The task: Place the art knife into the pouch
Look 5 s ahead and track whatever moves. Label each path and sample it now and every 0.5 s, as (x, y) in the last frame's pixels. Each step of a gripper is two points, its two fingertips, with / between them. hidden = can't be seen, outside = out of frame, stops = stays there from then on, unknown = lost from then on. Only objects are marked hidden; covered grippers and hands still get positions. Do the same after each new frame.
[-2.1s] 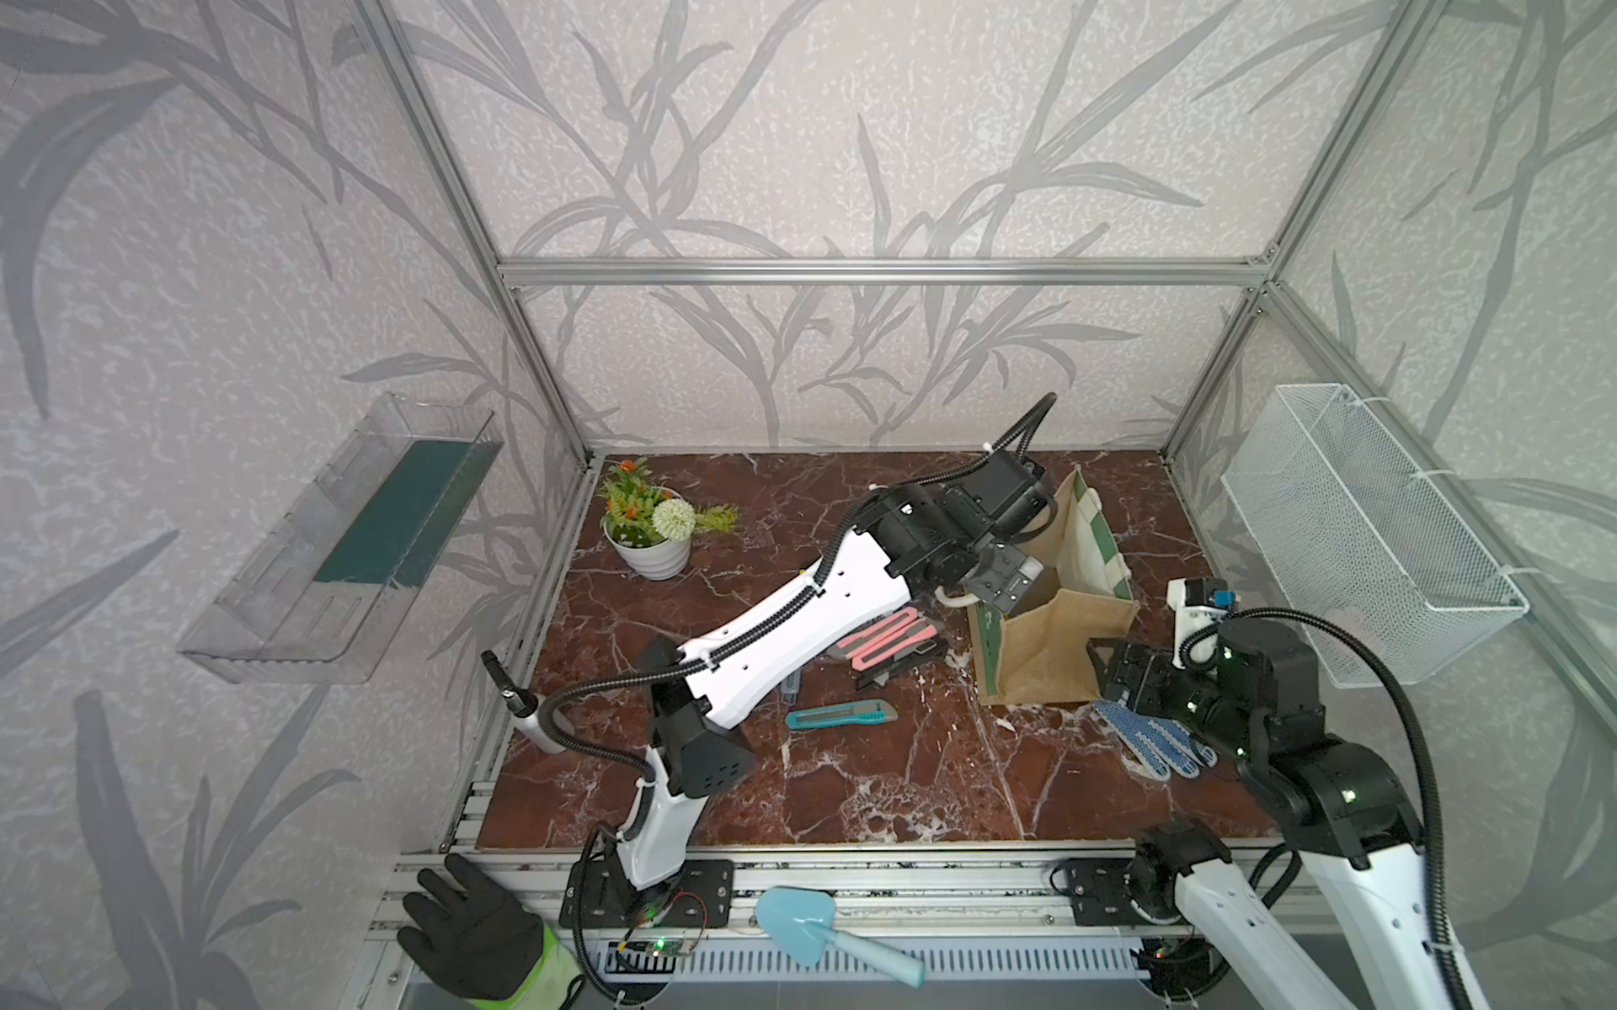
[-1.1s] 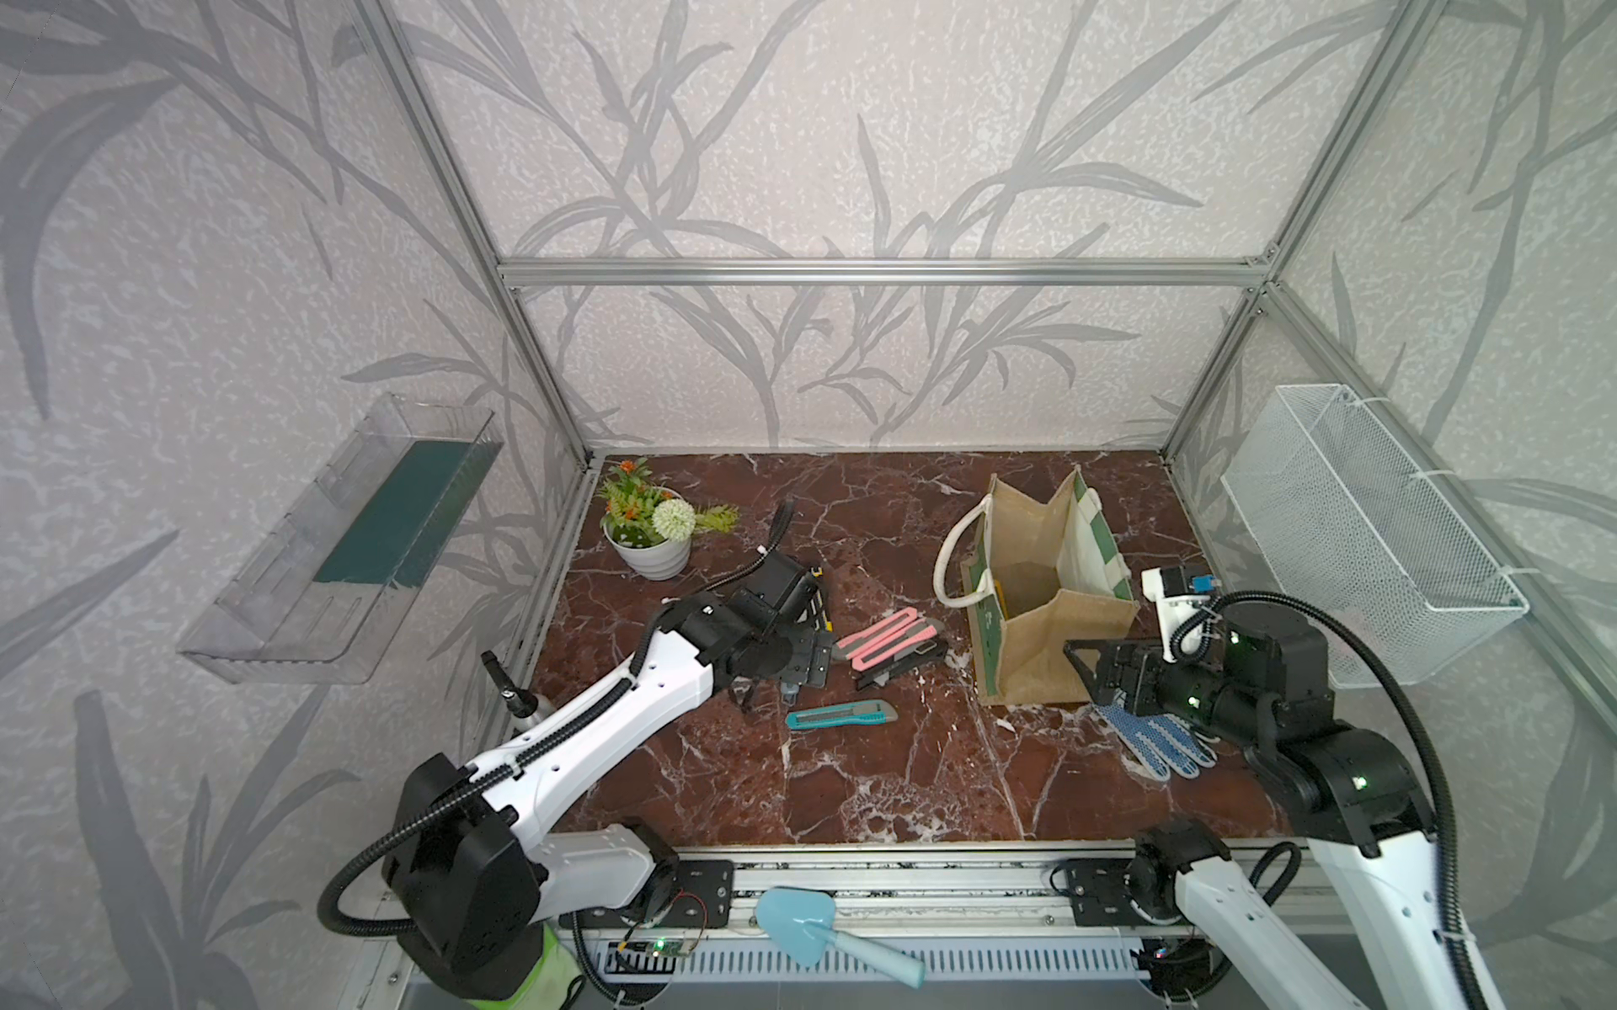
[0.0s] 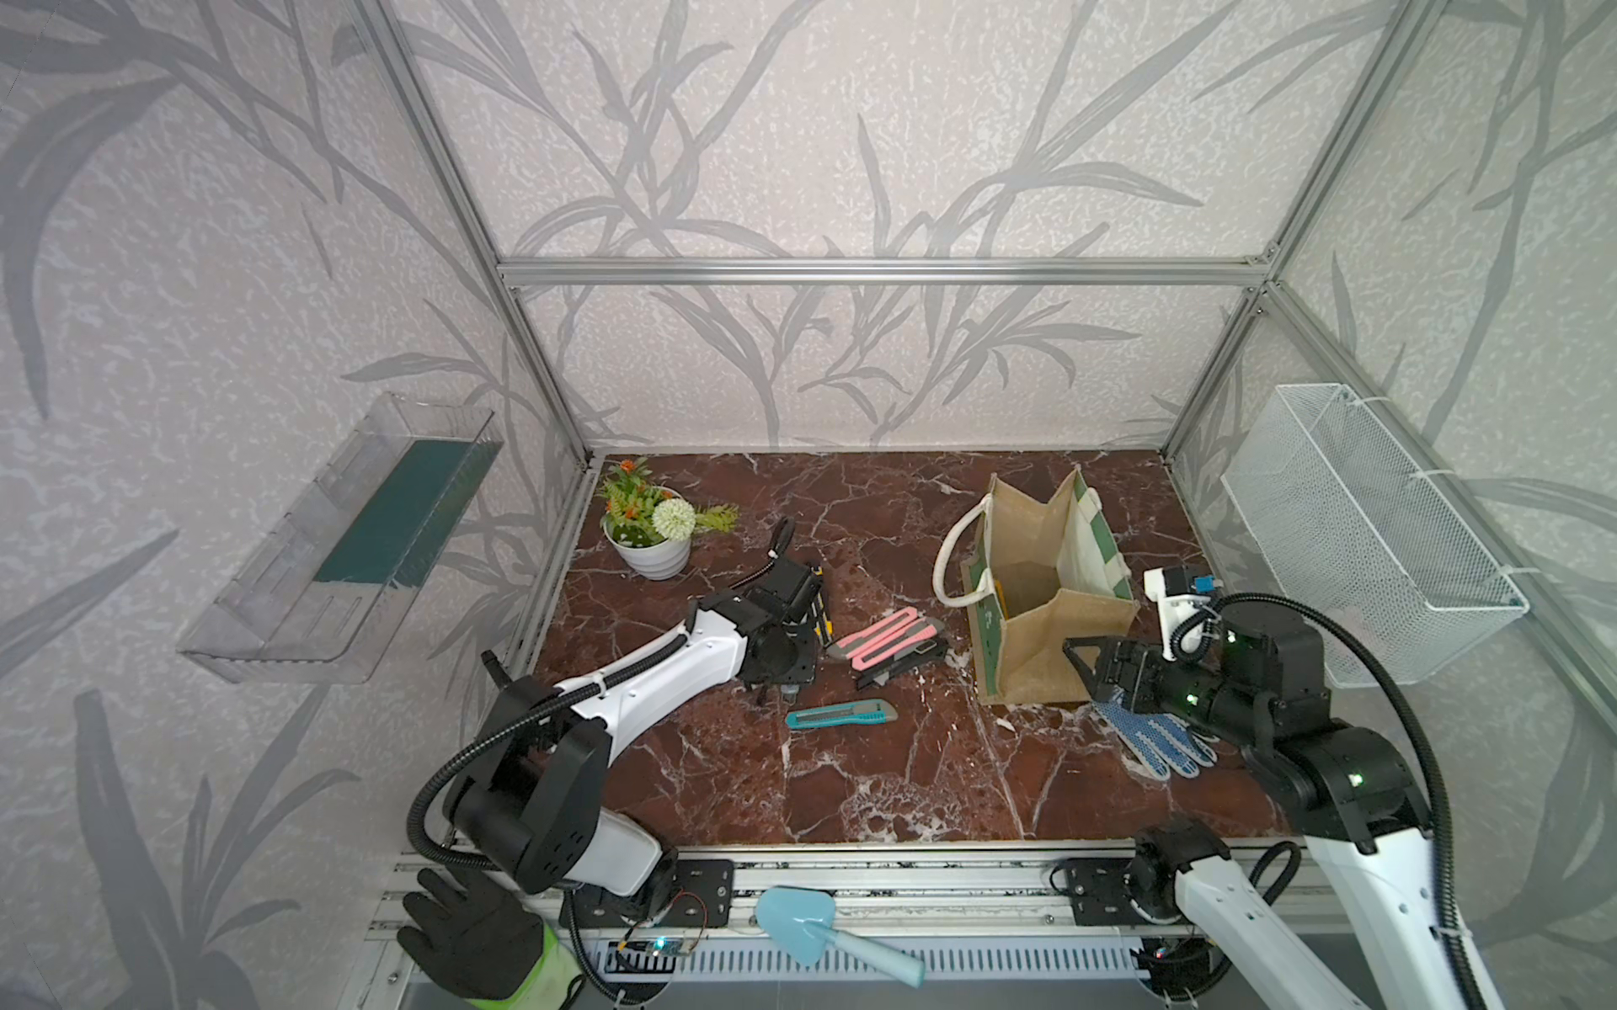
robot's left gripper: (782, 668)/(812, 668) (831, 690)/(861, 700) (846, 703)/(876, 719) (852, 705)/(880, 724) (855, 710)/(876, 725) (861, 709)/(875, 719) (861, 708)/(875, 717) (860, 700)/(873, 708) (854, 685)/(867, 691) stops

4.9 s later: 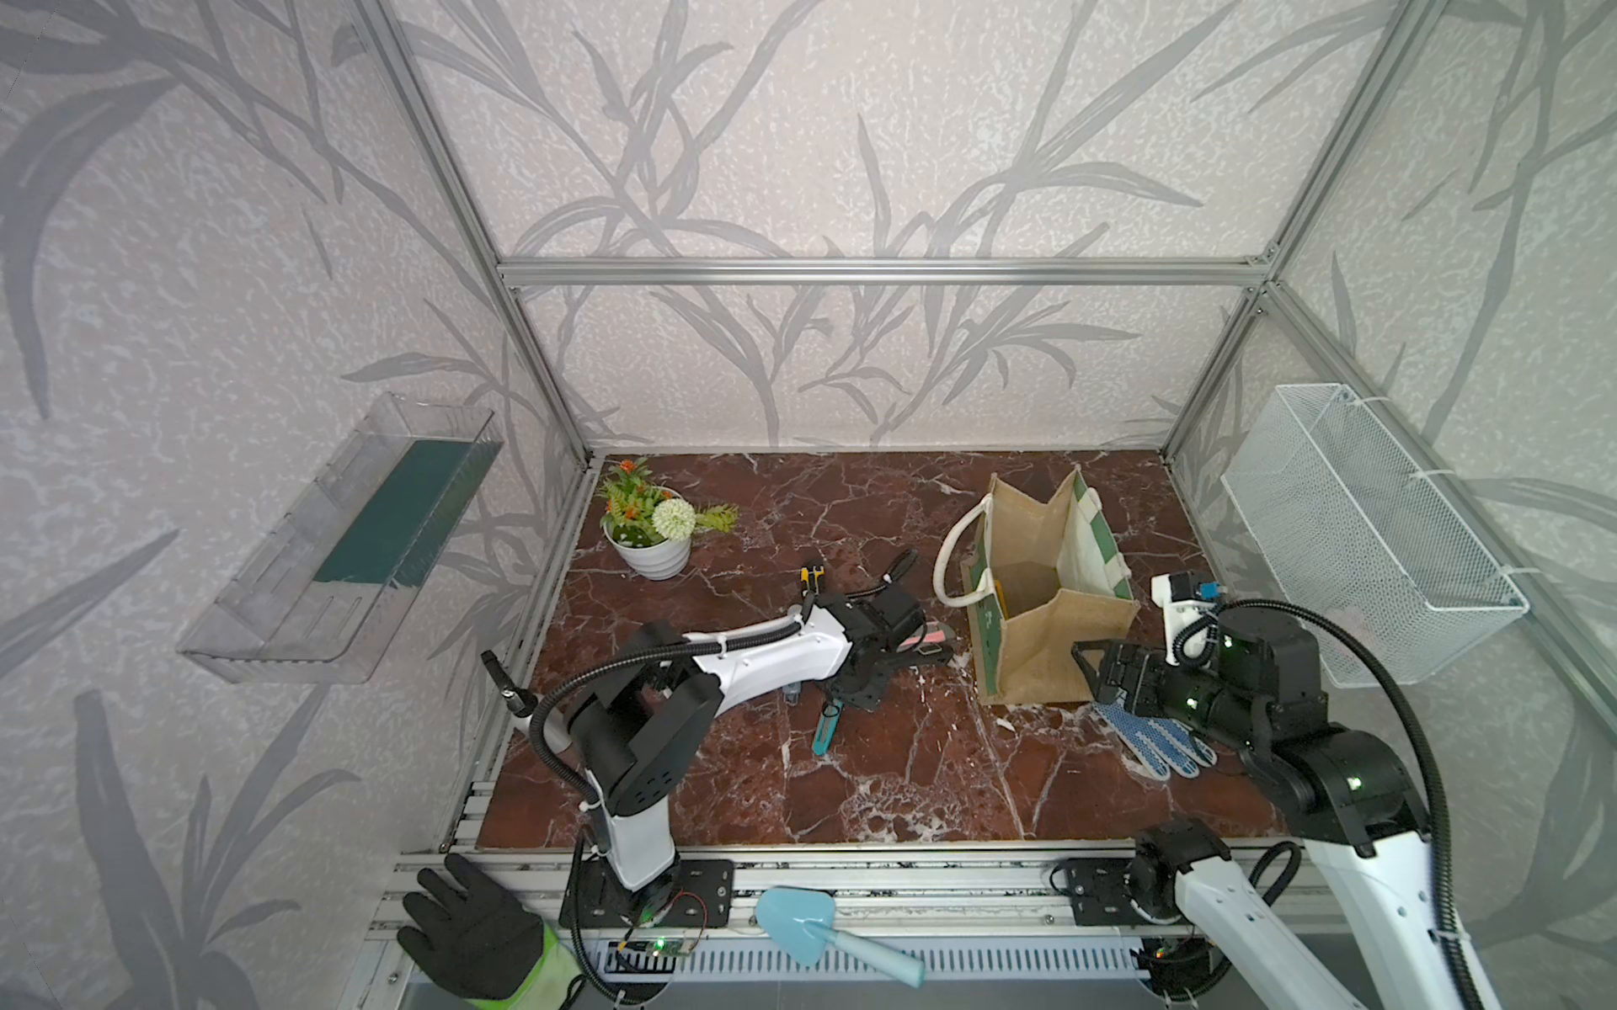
teal art knife: (831, 712) (829, 712) (829, 712) (826, 713) (833, 714) (828, 707) (823, 685) (852, 623) (901, 563) (1008, 561) (1026, 558)
robot's left gripper: (847, 686)/(859, 693) (843, 671)/(863, 681) (835, 673)/(860, 684) (840, 678)/(860, 686) (845, 679)/(858, 684) (841, 677)/(848, 679) (840, 656)/(844, 658) (864, 587)/(869, 589) (926, 505)/(931, 506) (1040, 510)/(1044, 512) (1063, 512)/(1067, 514)

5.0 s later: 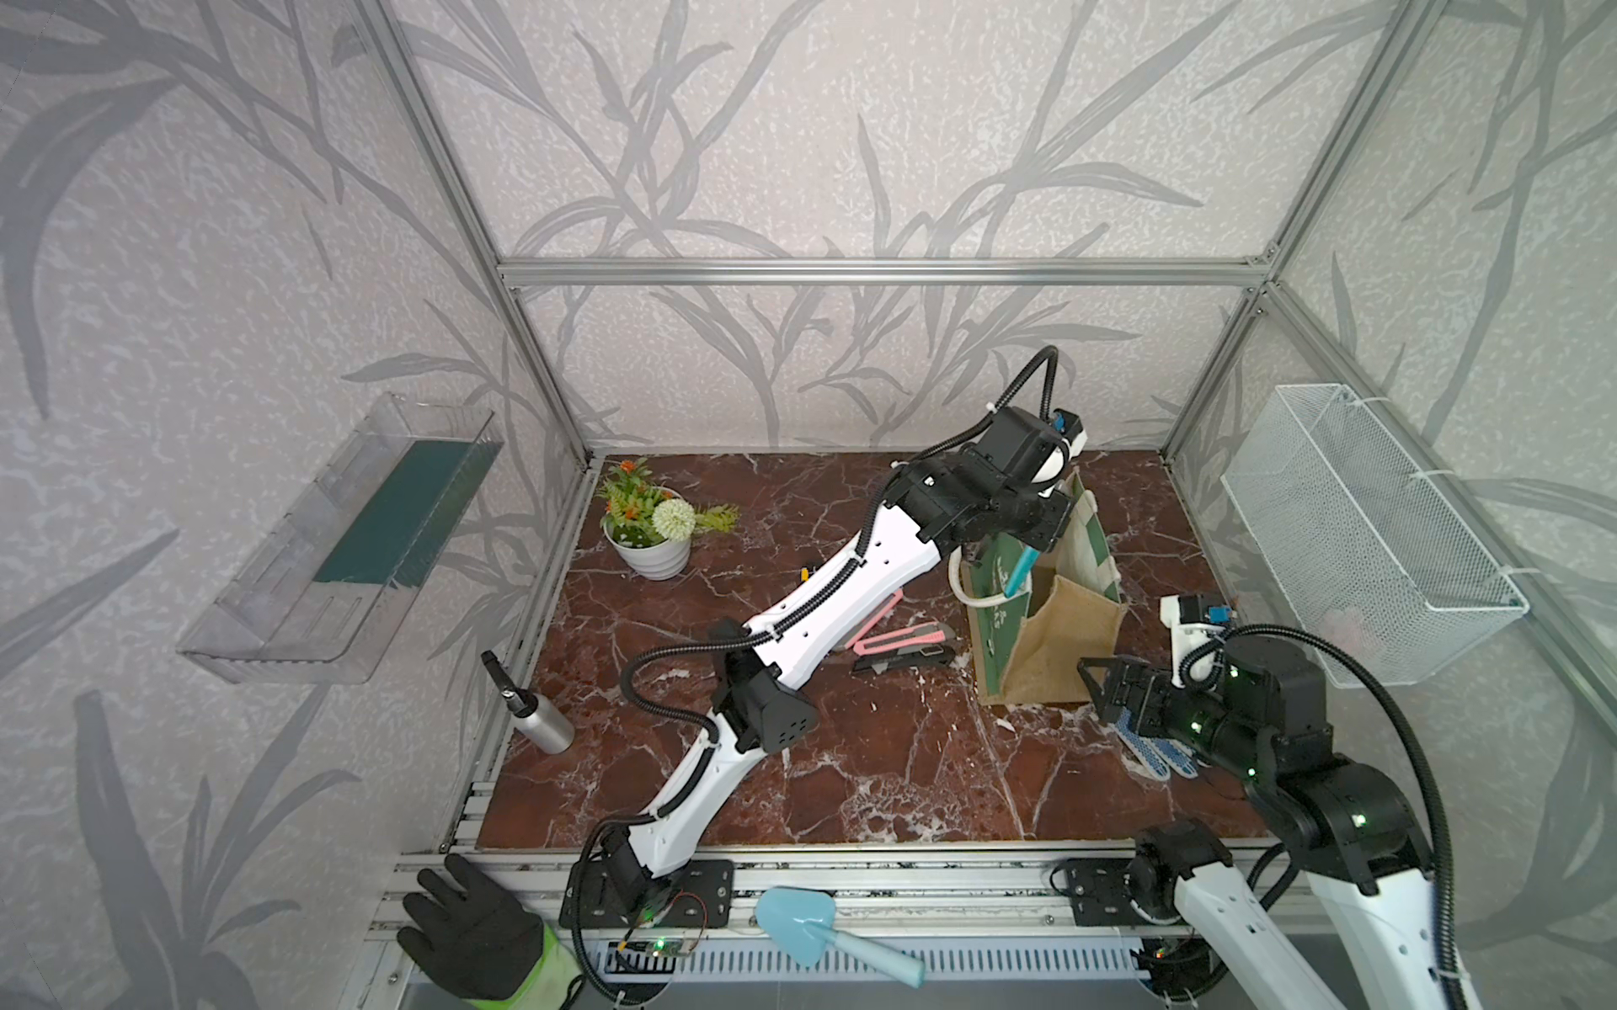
robot's left gripper: (1063, 512)/(1067, 514) (1066, 509)/(1070, 511) (1093, 486)/(1097, 489) (1064, 512)/(1097, 530) (986, 476)/(1048, 508) (771, 551)/(811, 558) (758, 611)/(787, 611) (778, 628)/(800, 628) (782, 629)/(797, 629) (787, 627)/(798, 627) (805, 602)/(816, 602)

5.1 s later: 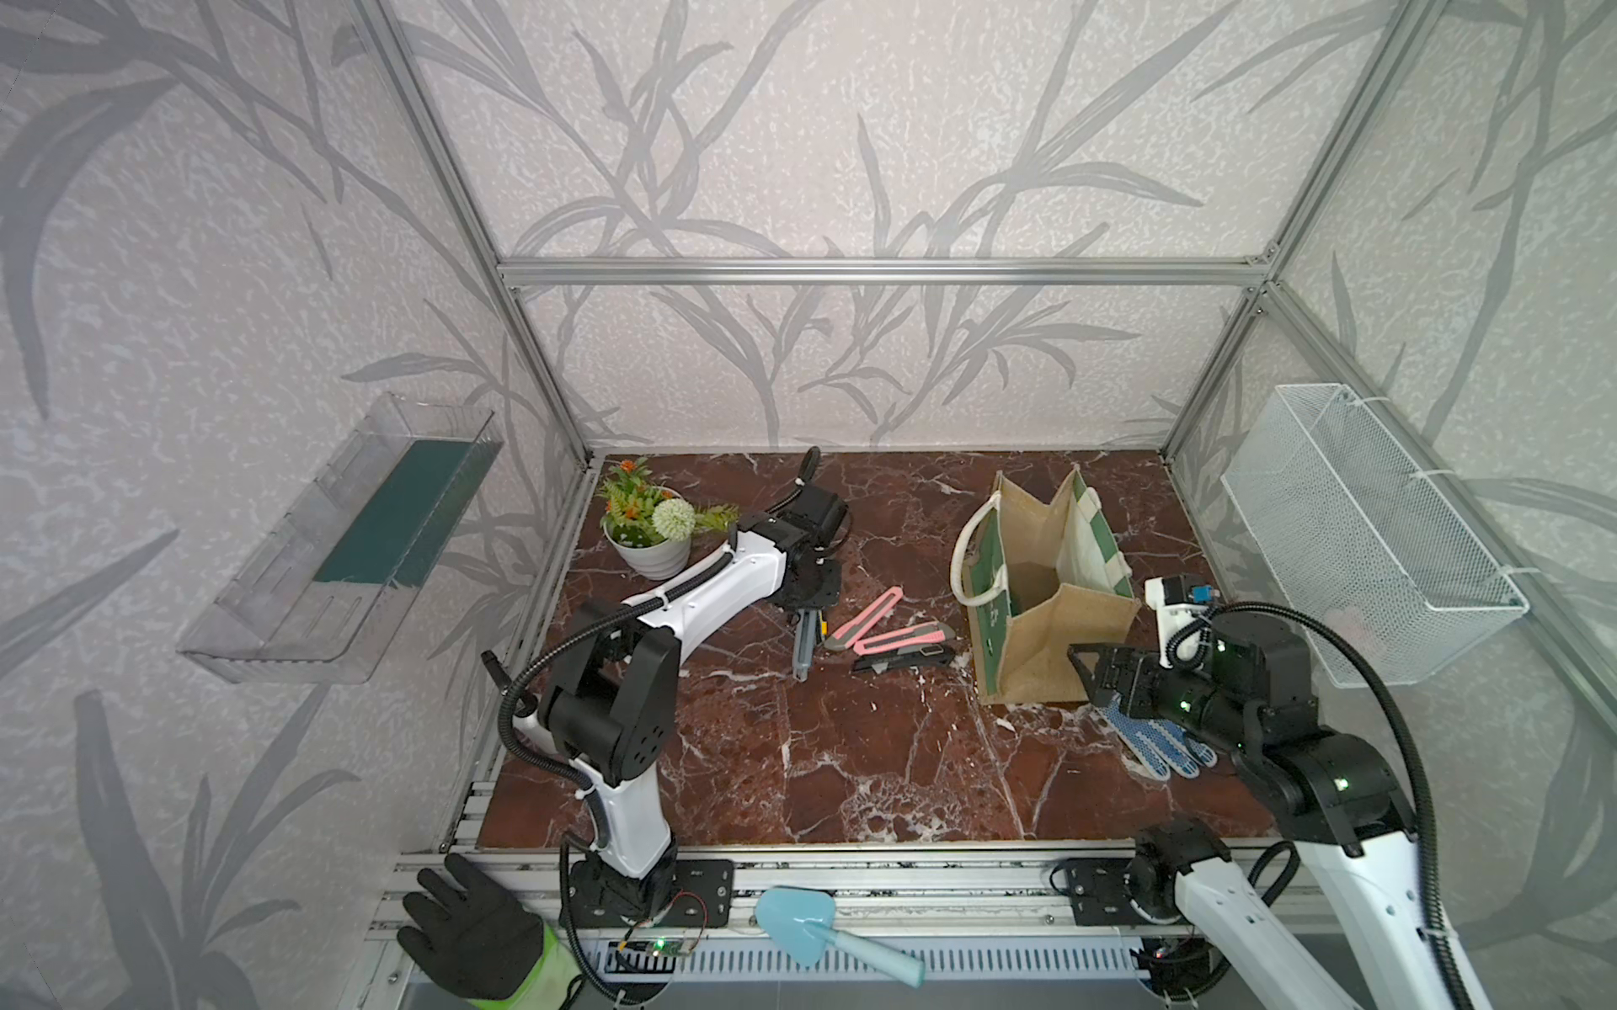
grey-blue art knife: (806, 636) (862, 601) (930, 550) (1013, 555) (1021, 553) (1030, 550) (1037, 547) (1041, 549) (1038, 576) (1038, 591) (1033, 591)
robot's left gripper: (811, 597)/(821, 598) (874, 557)/(885, 559) (952, 493)/(963, 498) (1049, 504)/(1060, 511) (1064, 500)/(1074, 508) (1077, 501)/(1087, 510) (1086, 497)/(1095, 507) (1090, 492)/(1100, 502) (1069, 500)/(1102, 535) (1011, 493)/(1049, 519) (977, 513)/(1001, 525)

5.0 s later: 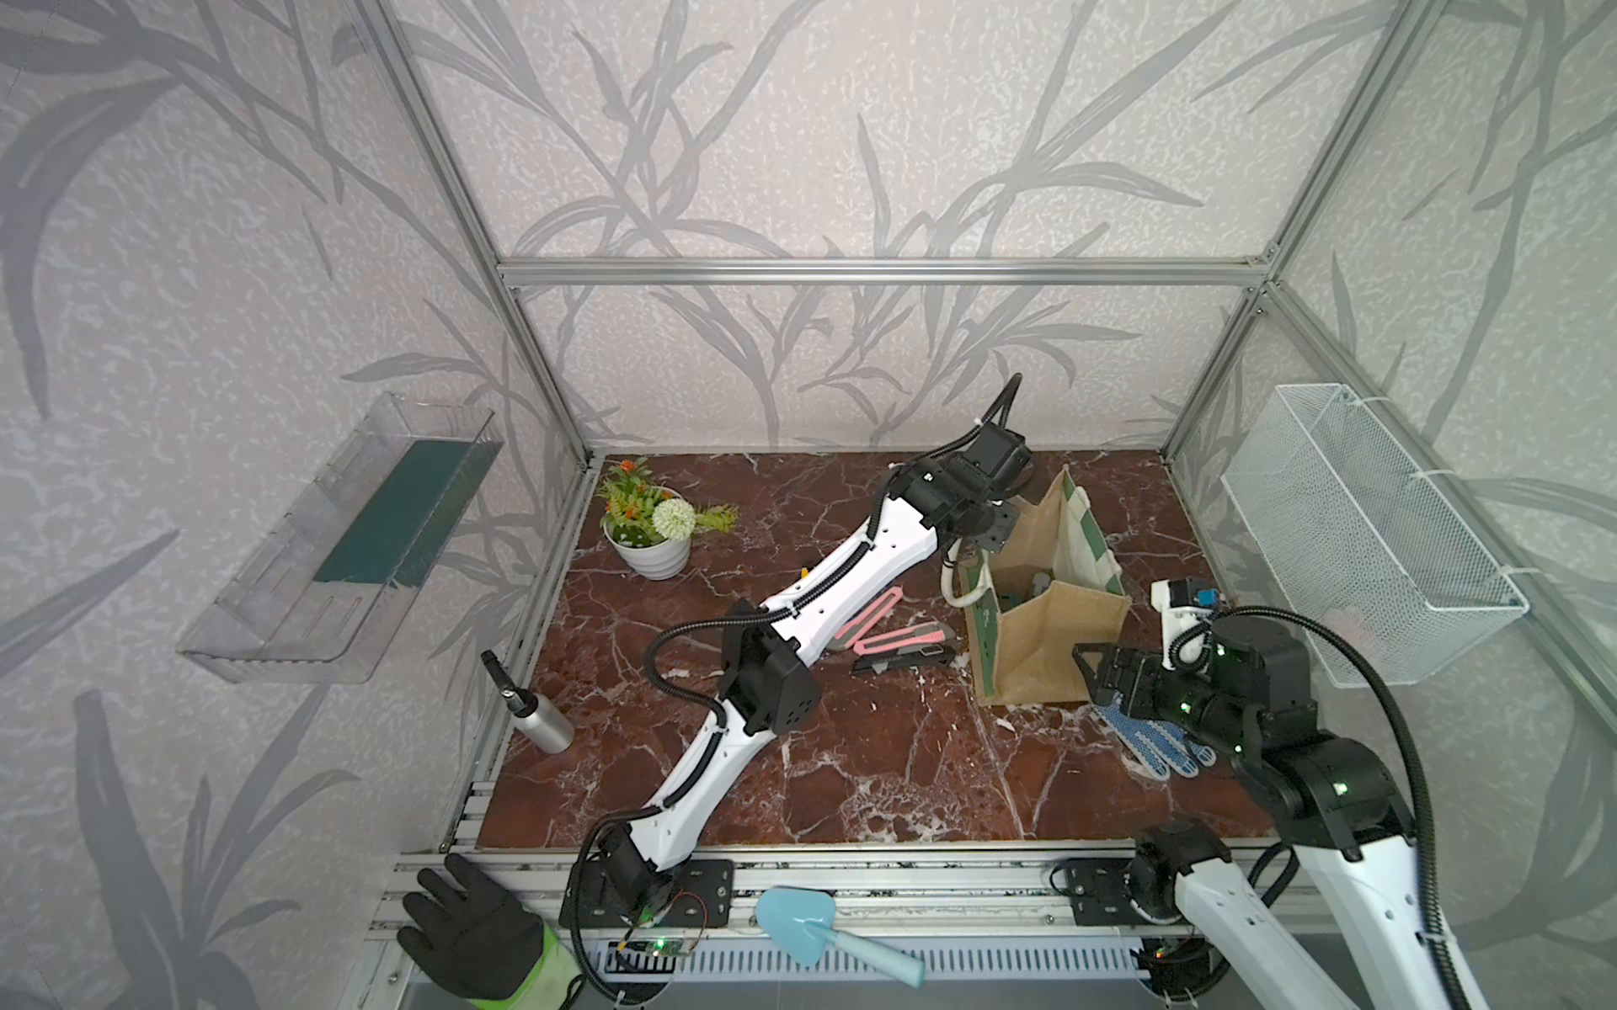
grey-blue art knife: (1033, 591) (1015, 577) (995, 561) stops
yellow and black art knife: (814, 601) (814, 601) (814, 601) (814, 601) (814, 601) (814, 601) (814, 601) (812, 602) (823, 586) (885, 544) (959, 533)
tan and green pouch: (1046, 596) (1026, 582) (1003, 568) stops
blue and white work glove: (1152, 732) (1138, 720) (1119, 704) stops
robot's left gripper: (977, 513)/(1001, 525) (954, 507)/(959, 509) (912, 495)/(950, 507) (824, 496)/(890, 514) (744, 564)/(792, 566) (781, 584)/(812, 585) (794, 585)/(823, 586) (803, 586)/(819, 586) (813, 576)/(829, 576) (885, 491)/(904, 494) (989, 471)/(1007, 481)
robot's right gripper: (1074, 650)/(1129, 656) (1074, 650)/(1129, 657) (1072, 649)/(1127, 656) (1071, 649)/(1125, 656) (1070, 650)/(1124, 658) (1069, 655)/(1123, 662) (1071, 656)/(1126, 663) (1075, 657)/(1131, 665) (1055, 648)/(1104, 656) (1047, 639)/(1091, 645) (1049, 637)/(1093, 642)

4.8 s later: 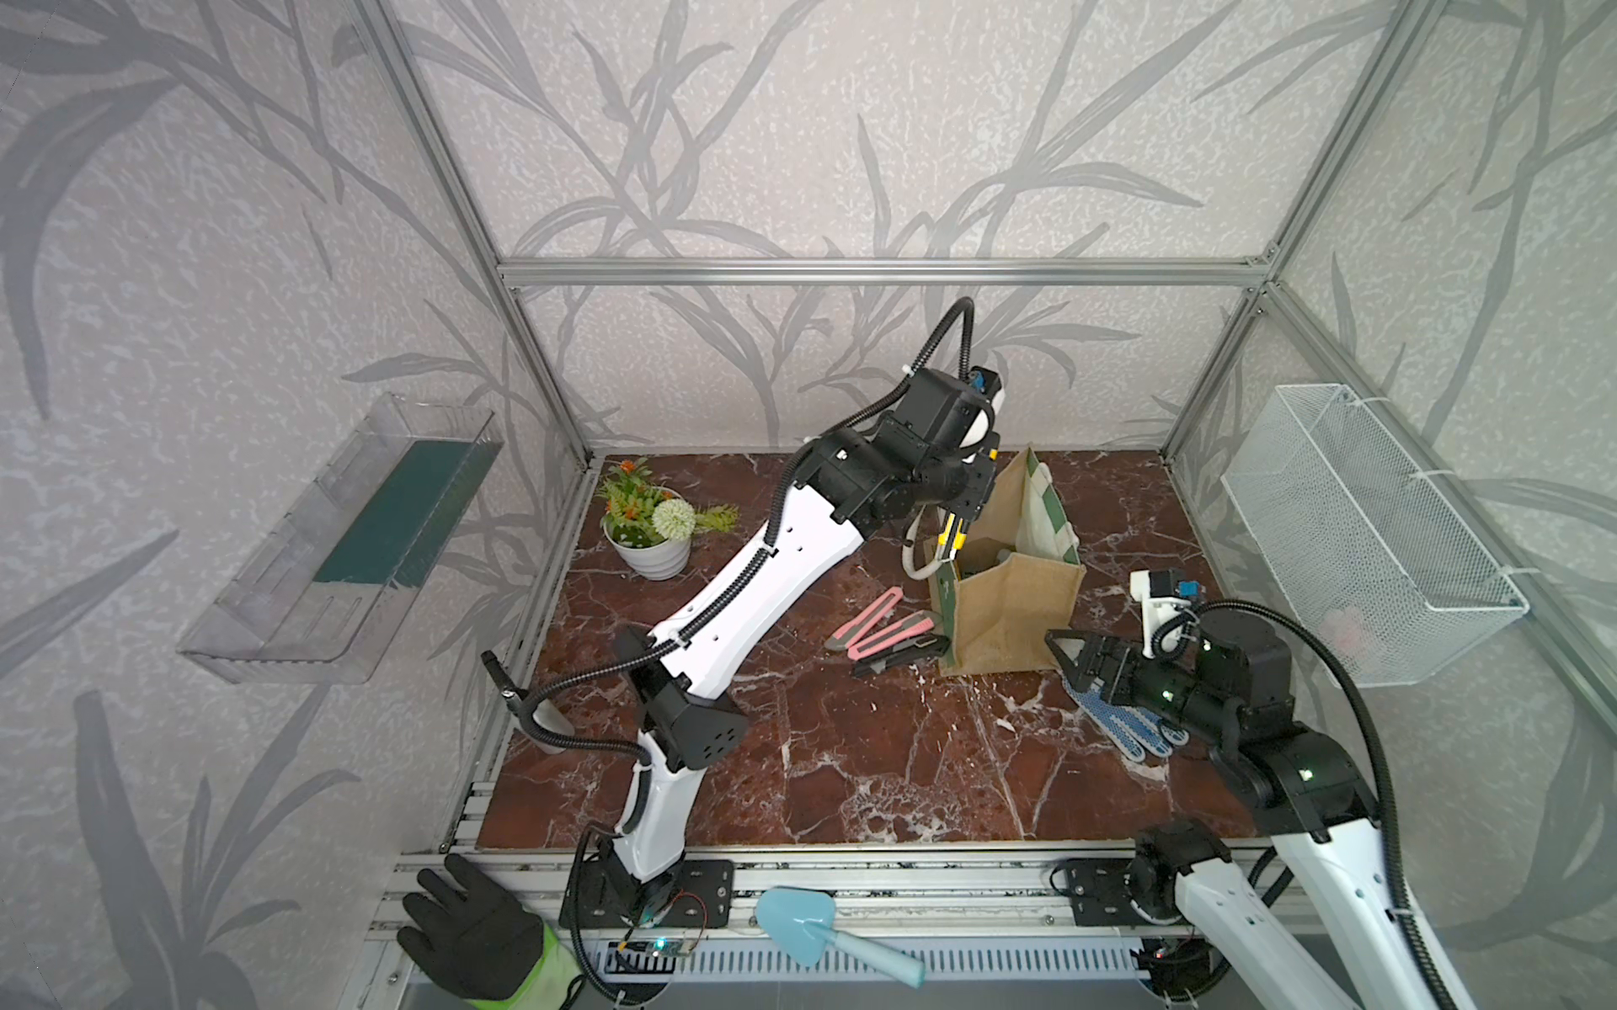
yellow and black art knife: (953, 530) (973, 540) (985, 553) stops
robot's left gripper: (965, 465)/(984, 474) (1005, 479)/(1021, 489) (970, 476)/(1016, 509) (822, 493)/(870, 510) (776, 585)/(815, 593) (801, 605)/(834, 614) (821, 621)/(850, 631) (838, 628)/(861, 637) (840, 624)/(855, 631) (838, 615)/(846, 618) (832, 609)/(843, 613)

